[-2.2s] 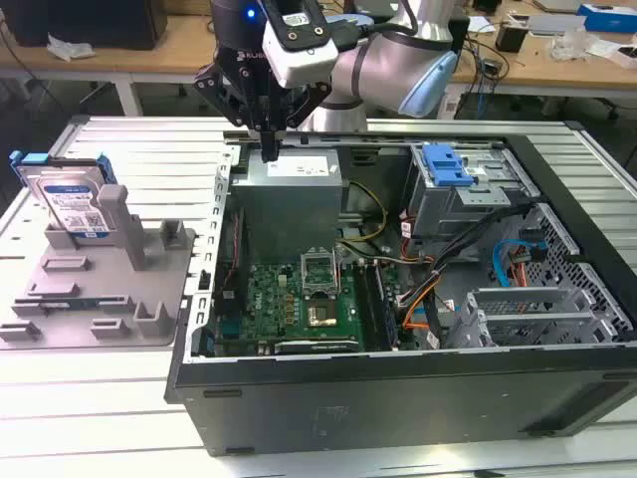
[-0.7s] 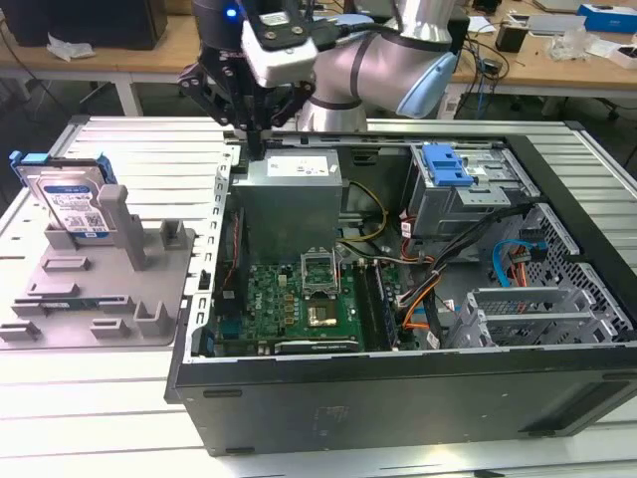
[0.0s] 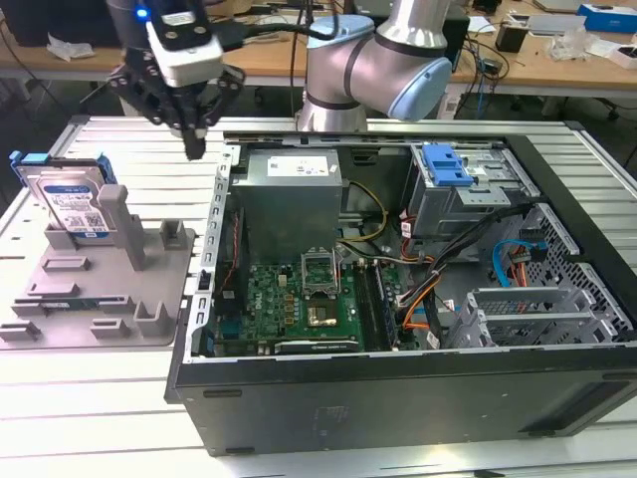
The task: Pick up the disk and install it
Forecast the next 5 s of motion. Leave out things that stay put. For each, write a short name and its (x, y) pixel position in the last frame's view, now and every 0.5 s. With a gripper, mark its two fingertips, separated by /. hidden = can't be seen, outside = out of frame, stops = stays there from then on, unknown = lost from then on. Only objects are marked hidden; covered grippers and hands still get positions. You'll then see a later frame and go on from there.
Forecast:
gripper: (204, 158)/(203, 158) (171, 157)/(171, 157) (146, 156)/(146, 156) (127, 155)/(127, 155) (107, 151)/(107, 151) (99, 145)/(99, 145) (93, 140)/(92, 140) (92, 140)/(92, 140) (92, 140)/(91, 140) (91, 140)/(91, 140) (86, 140)/(86, 140)

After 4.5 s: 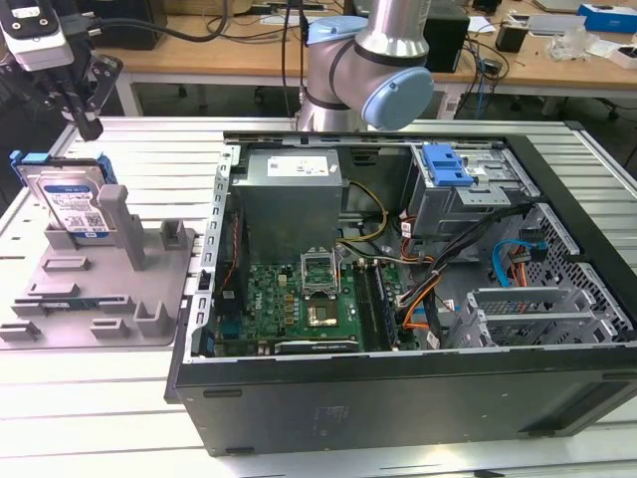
gripper: (91, 140)/(91, 140) (86, 140)/(86, 140) (85, 140)/(73, 140) (93, 137)/(58, 140) (94, 136)/(54, 141) (93, 136)/(53, 142) (95, 135)/(56, 145) (98, 135)/(61, 147) (98, 134)/(63, 149) (97, 134)/(64, 150) (95, 133)/(68, 151)

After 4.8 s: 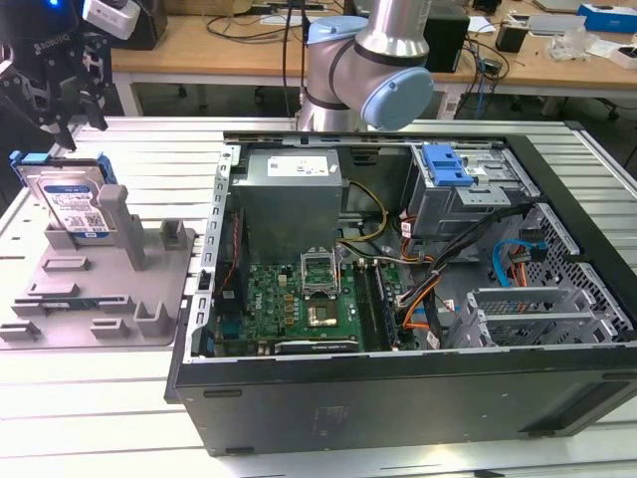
gripper: (96, 133)/(66, 151) (95, 133)/(70, 152) (93, 133)/(73, 153) (92, 133)/(76, 153) (91, 133)/(77, 153) (91, 133)/(77, 153) (89, 132)/(75, 153) (79, 132)/(65, 153) (71, 134)/(58, 154) (65, 134)/(52, 155) (52, 136)/(39, 157)

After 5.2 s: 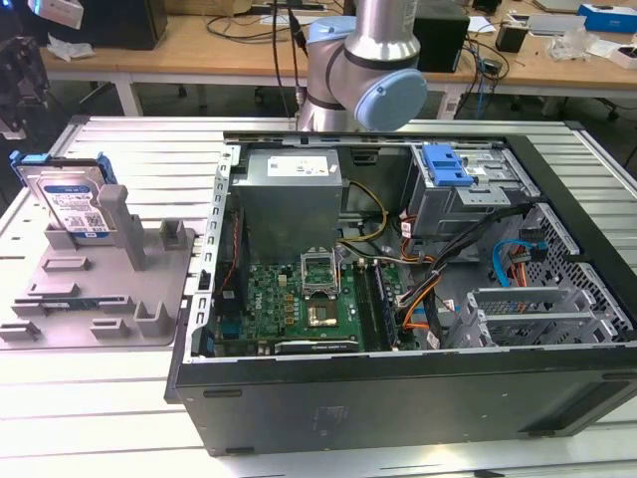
gripper: (46, 137)/(33, 158) (41, 141)/(28, 161) (42, 143)/(30, 164) (42, 148)/(30, 168) (43, 153)/(31, 174) (44, 154)/(33, 175) stops

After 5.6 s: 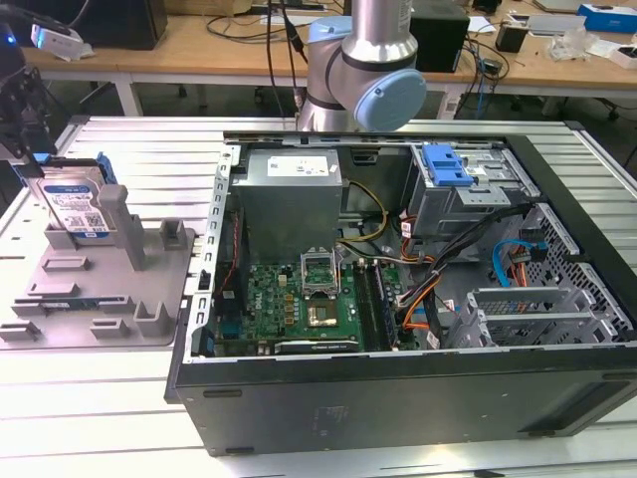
gripper: (46, 160)/(34, 181) (46, 161)/(34, 182) (47, 163)/(35, 184) (48, 165)/(36, 186) (48, 169)/(39, 186) (49, 171)/(40, 188) (50, 173)/(41, 191) stops

